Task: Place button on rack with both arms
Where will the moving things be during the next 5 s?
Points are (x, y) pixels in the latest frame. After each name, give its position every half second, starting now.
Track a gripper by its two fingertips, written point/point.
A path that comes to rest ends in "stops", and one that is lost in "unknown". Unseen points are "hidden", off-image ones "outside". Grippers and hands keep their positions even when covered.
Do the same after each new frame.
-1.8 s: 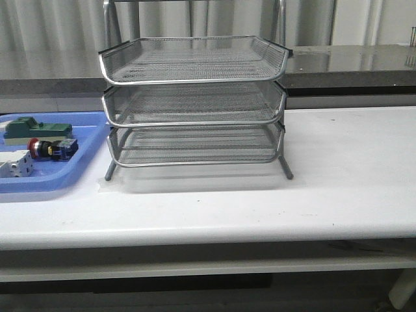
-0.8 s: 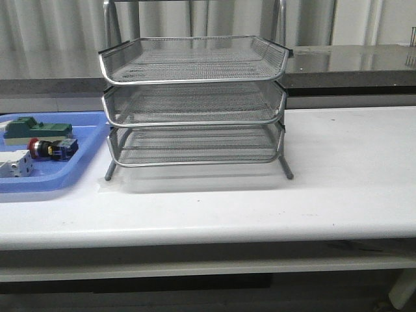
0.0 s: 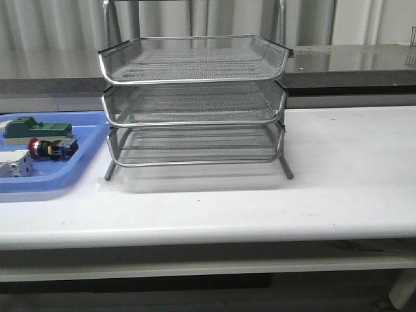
silver mesh rack tray: (194, 104) (194, 104) (194, 104) (194, 104) (194, 104) (194, 103) (193, 104) (194, 113) (196, 127) (195, 134) (193, 136)
robot's right gripper: outside outside (367, 72)/(403, 99) (299, 73)/(321, 100) (275, 98)/(293, 123) (247, 108)/(264, 130) (252, 113)/(259, 123) (257, 133)/(263, 142) (284, 152)/(292, 163) (296, 162)/(307, 175) (288, 152)/(316, 186)

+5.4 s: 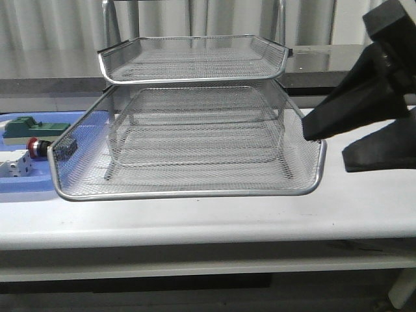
robot's right gripper: (311, 130)/(343, 160) outside outside stops

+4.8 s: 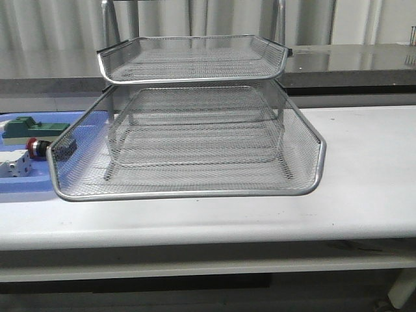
red push button switch: (53, 149) (53, 149) (53, 149) (53, 149) (53, 149) (53, 149) (53, 149) (53, 149) (52, 149) (48, 135) (37, 89)
robot's left gripper: outside outside outside/(17, 52) (26, 77)/(39, 94) (40, 101)/(51, 118) (46, 115)/(56, 132) (49, 126)/(59, 143) (51, 131)/(61, 148) (52, 138)/(60, 149) (51, 136)/(56, 144) (39, 83)/(47, 90)

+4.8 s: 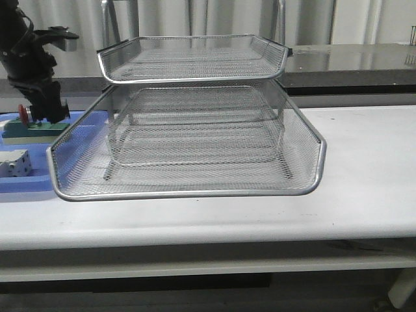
red push button switch: (44, 113) (27, 54) (13, 6) hidden (92, 35) (165, 97) (175, 121) (178, 136) stops
robot's left gripper: (44, 101)/(51, 108) (28, 50)/(38, 56) outside outside outside (178, 89)/(189, 95) (184, 95)/(197, 102) (180, 93)/(202, 105) (186, 36)/(212, 37) outside outside

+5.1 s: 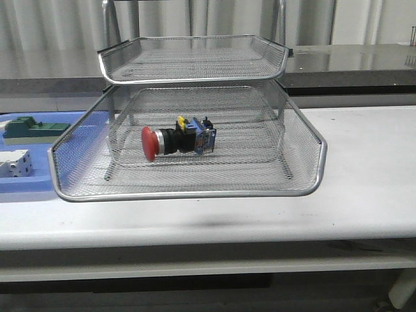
robot's right gripper: outside outside outside outside outside outside outside (348, 144)/(348, 144) (229, 248)/(229, 248) (203, 254)/(203, 254) (214, 232)/(214, 232)

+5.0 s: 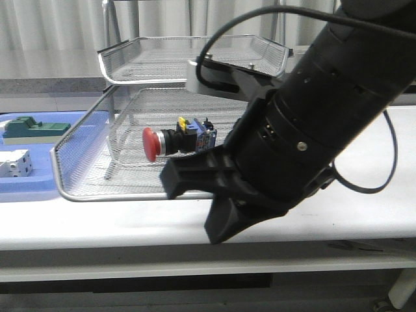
red push button switch: (180, 139) (185, 123) (186, 106) (185, 101) stops
silver mesh rack tray: (192, 138) (192, 122) (194, 108) (193, 103) stops
robot's right gripper: (214, 232)/(214, 232) (235, 191)/(235, 191) (195, 157)/(195, 157) (198, 141)/(198, 141) (200, 138)/(200, 138) (272, 72)/(272, 72) outside outside outside stops

